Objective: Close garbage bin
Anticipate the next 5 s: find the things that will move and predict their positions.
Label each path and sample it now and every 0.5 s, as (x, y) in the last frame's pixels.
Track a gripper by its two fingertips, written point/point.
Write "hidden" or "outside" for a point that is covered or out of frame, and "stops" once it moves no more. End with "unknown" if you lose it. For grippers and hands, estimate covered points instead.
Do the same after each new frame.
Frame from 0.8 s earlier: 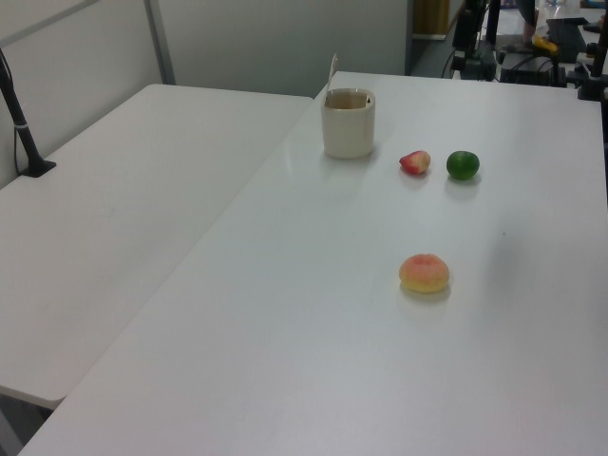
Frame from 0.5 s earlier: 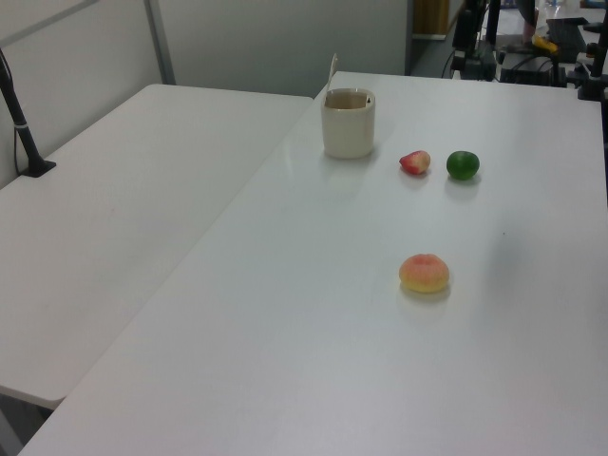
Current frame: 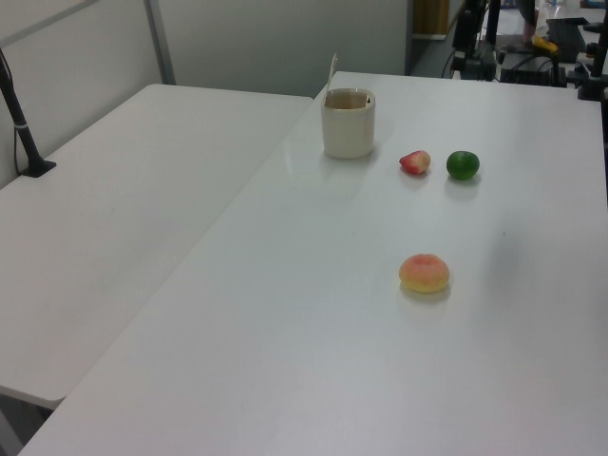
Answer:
cream garbage bin lid: (331, 77) (331, 77) (331, 77) (331, 77) (331, 77) (331, 77) (331, 77) (331, 77) (332, 78) (334, 83) (339, 90)
gripper: (466, 53)/(457, 69) (457, 64)/(453, 70) (438, 59)/(438, 59) (393, 34)/(393, 34) (361, 22)/(361, 22) (346, 25)/(346, 25) (336, 34)/(335, 34) (332, 46)/(332, 46) (331, 54)/(331, 54) (333, 63)/(333, 63) (342, 74)/(342, 74)

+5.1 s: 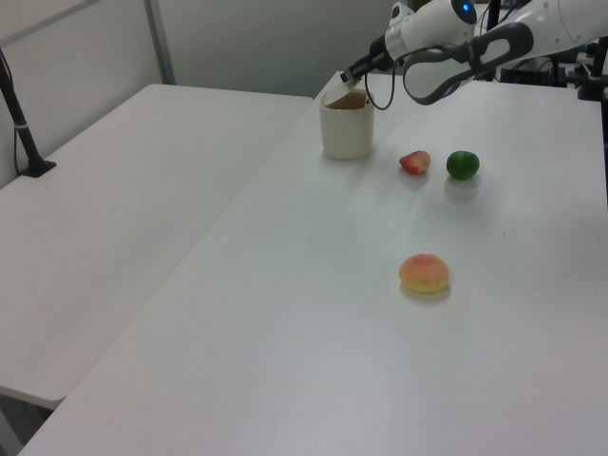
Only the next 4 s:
cream garbage bin lid: (340, 91) (346, 98) stops
gripper: (344, 78)/(344, 78) (352, 91)/(352, 91) (355, 95)/(355, 95) (355, 95)/(355, 95) (356, 93)/(356, 93) (387, 64)/(383, 67) (439, 41)/(425, 51) (476, 33)/(463, 43) (470, 49)/(461, 61)

